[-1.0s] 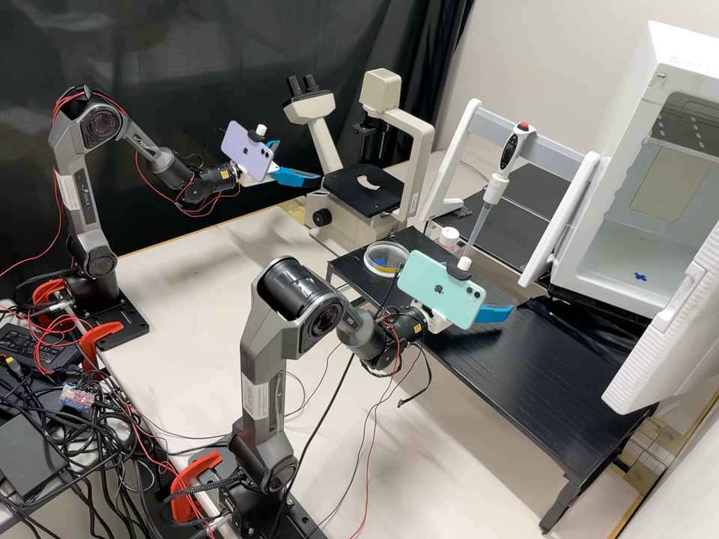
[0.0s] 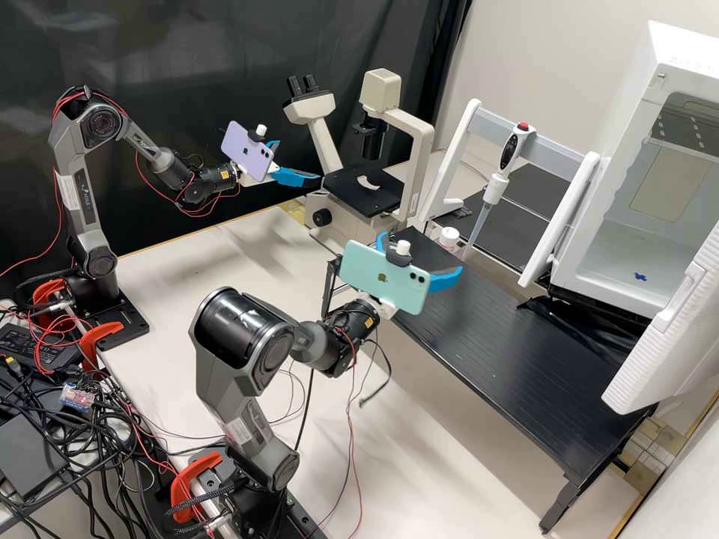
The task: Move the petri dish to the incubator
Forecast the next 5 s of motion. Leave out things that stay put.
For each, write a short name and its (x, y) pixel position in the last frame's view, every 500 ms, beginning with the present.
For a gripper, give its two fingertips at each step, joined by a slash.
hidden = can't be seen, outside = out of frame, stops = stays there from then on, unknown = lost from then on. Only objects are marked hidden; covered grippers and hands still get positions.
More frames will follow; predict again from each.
clear round petri dish: (385, 258) (385, 258) (385, 258) (385, 258) (385, 258) (385, 258) (383, 256) (408, 276) (492, 302) (559, 295) (609, 288)
robot's right gripper: (460, 272)/(399, 239) (403, 255)/(343, 236) (410, 260)/(352, 243) (422, 268)/(365, 246) (412, 266)/(373, 250) (411, 266)/(372, 250) (407, 268)/(368, 252) (431, 281)/(391, 262) (517, 316)/(478, 285) (586, 308)/(545, 275) (645, 302)/(605, 266)

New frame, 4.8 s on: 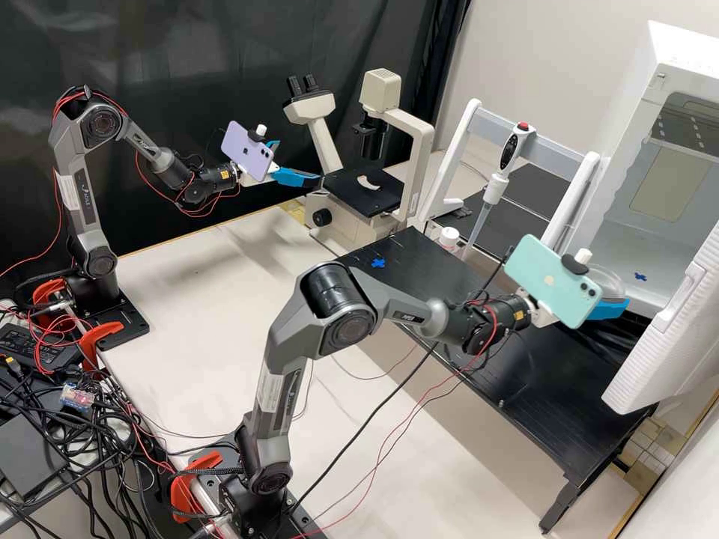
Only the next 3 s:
clear round petri dish: (599, 289) (624, 286) (640, 283) stops
robot's right gripper: (626, 303)/(585, 268) (668, 302)/(628, 266) (682, 303)/(643, 270) (681, 299)/(641, 268) (679, 301)/(620, 257) (676, 304)/(614, 261) (669, 321)/(609, 271)

